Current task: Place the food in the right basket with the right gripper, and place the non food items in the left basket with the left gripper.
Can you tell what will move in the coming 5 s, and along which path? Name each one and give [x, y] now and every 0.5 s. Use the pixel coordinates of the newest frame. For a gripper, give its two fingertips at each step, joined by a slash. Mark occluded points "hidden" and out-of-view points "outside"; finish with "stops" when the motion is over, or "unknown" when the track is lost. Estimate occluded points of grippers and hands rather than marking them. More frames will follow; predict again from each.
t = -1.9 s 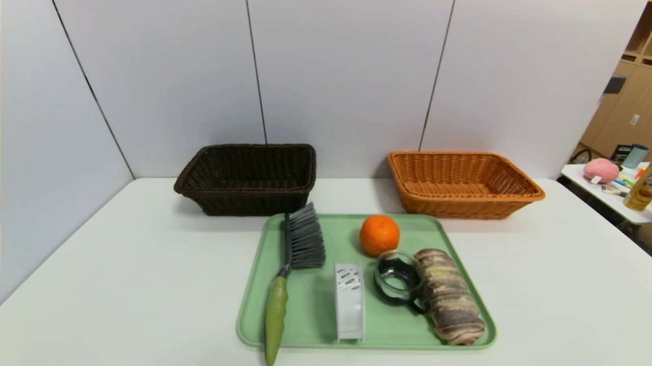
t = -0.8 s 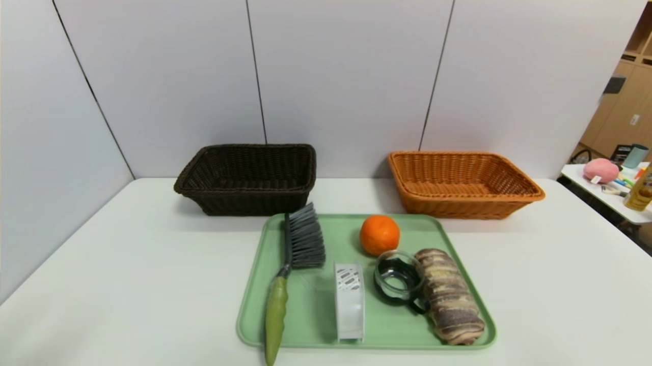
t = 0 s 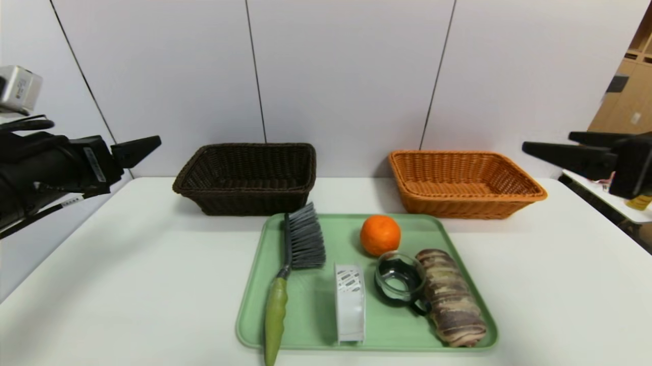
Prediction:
striped bread roll: [449, 296] [449, 296] [449, 296] [449, 296] [449, 296] [449, 296] [449, 296] [449, 296] [445, 290] [452, 269] [474, 195]
left gripper: [160, 139]/[114, 145] [173, 152]/[129, 157] [178, 159]/[135, 163] [181, 162]/[140, 166] [180, 162]/[140, 166] [179, 162]/[139, 166] [178, 161]/[138, 165] [177, 161]/[137, 166] [176, 162]/[135, 166] [173, 162]/[133, 166] [170, 161]/[128, 165]
right gripper: [523, 146]/[568, 135] [474, 251]/[513, 231] [455, 282]/[495, 258] [436, 299]/[476, 275] [425, 303]/[468, 279] [419, 301]/[464, 278] [419, 303]/[464, 278] [424, 305]/[464, 282] [426, 291]/[455, 280] [441, 267]/[462, 259] [463, 193]/[485, 187]

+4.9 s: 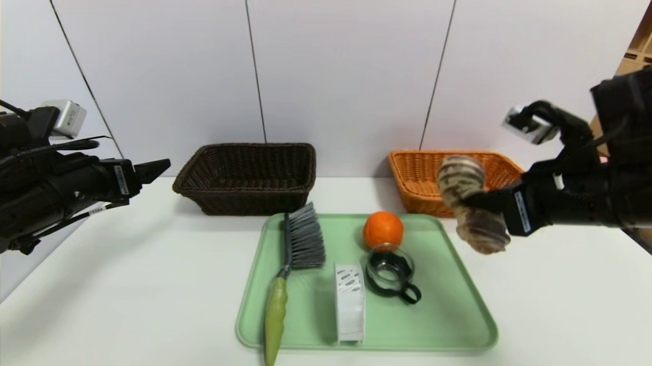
striped bread roll: [473, 203] [485, 137] [494, 145] [487, 159] stops
right gripper: [461, 201]/[483, 195] [477, 135]/[496, 133] [485, 145]/[503, 143] [479, 159]/[499, 157] [477, 153]/[503, 150] [457, 146]/[490, 142] [405, 153]/[442, 148] [372, 190]/[410, 185] [361, 207]/[403, 203] [360, 218]/[404, 214] [359, 226]/[405, 222]

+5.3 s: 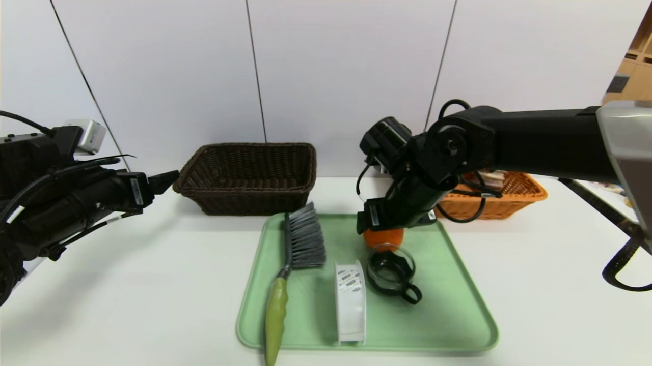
orange fruit: [383, 231] [383, 231] [383, 231] [381, 225] [377, 216] [420, 148] [432, 159] [442, 175] [447, 184] [448, 186] hidden
right gripper: [358, 232]/[405, 227] [359, 234]/[404, 228] [360, 236]/[403, 230] [359, 230]/[401, 224] [356, 218]/[397, 211] [399, 148]/[437, 144] [412, 159]/[449, 155] [423, 175]/[459, 171] [428, 175]/[465, 171] [429, 157]/[469, 154] [401, 185]/[444, 173]

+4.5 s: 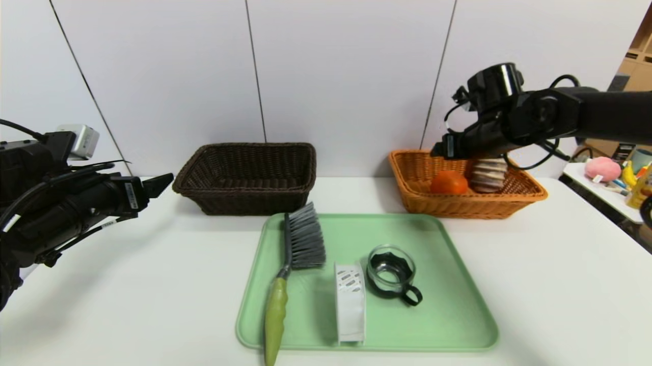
left gripper: [173, 176]/[132, 179] [172, 177]/[131, 179] [171, 181]/[124, 182] [170, 186]/[117, 185] [170, 191]/[116, 189] stops
right gripper: [430, 154]/[470, 150] [398, 187]/[442, 174] [428, 247]/[471, 220] [462, 310]/[504, 268] [464, 336]/[502, 291] [427, 316]/[467, 277] [408, 312]/[447, 276] [390, 308]/[428, 274] [377, 294]/[418, 263] [368, 283]/[411, 255] [366, 280]/[407, 252]

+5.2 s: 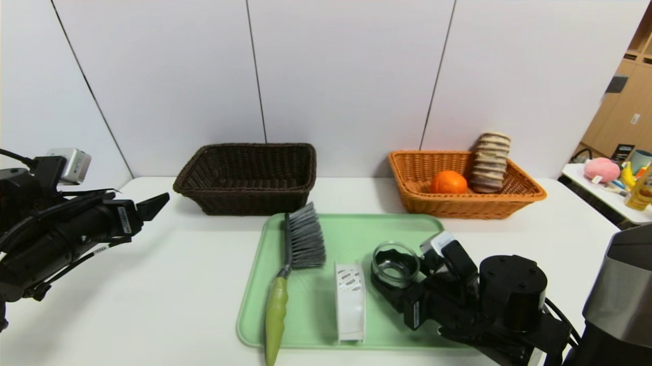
glass cup with black handle: [396, 269] [396, 263] [391, 190] [351, 151] [314, 140] [292, 151] [288, 165] [289, 166] [288, 168] [281, 175] [279, 177]
left gripper: [169, 195]/[115, 194] [169, 196]/[115, 195] [169, 196]/[115, 195] [166, 191]/[111, 190] [162, 188]/[105, 186] [158, 188]/[101, 186] [159, 192]/[101, 189] [159, 192]/[101, 189] [159, 192]/[100, 189] [156, 190]/[97, 187] [171, 175]/[114, 171]
right gripper: [373, 280]/[410, 258] [372, 272]/[409, 253] [362, 200]/[401, 184] [324, 162]/[360, 150] [291, 152]/[323, 142] [273, 162]/[303, 153] [271, 175]/[300, 165] [272, 176]/[300, 166] [269, 175]/[303, 164] [266, 174]/[304, 160] [298, 156]/[335, 145]

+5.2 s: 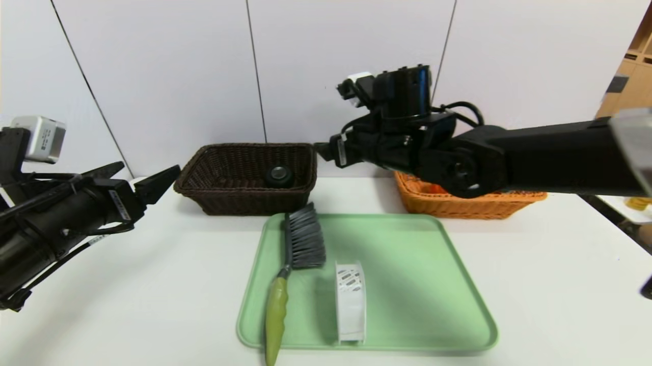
left gripper: [179, 168]/[123, 164] [235, 176]/[179, 173] [268, 209]/[218, 204] [297, 248]/[252, 241] [304, 263]/[259, 256] [309, 275]/[265, 269] [315, 283]/[269, 278] [321, 286]/[273, 281] [311, 287]/[282, 283] [295, 282]/[285, 280] [289, 274]/[279, 272]
right gripper: [314, 146]/[350, 137] [400, 190]/[440, 180] [432, 210]/[480, 200] [451, 226]/[507, 215] stops

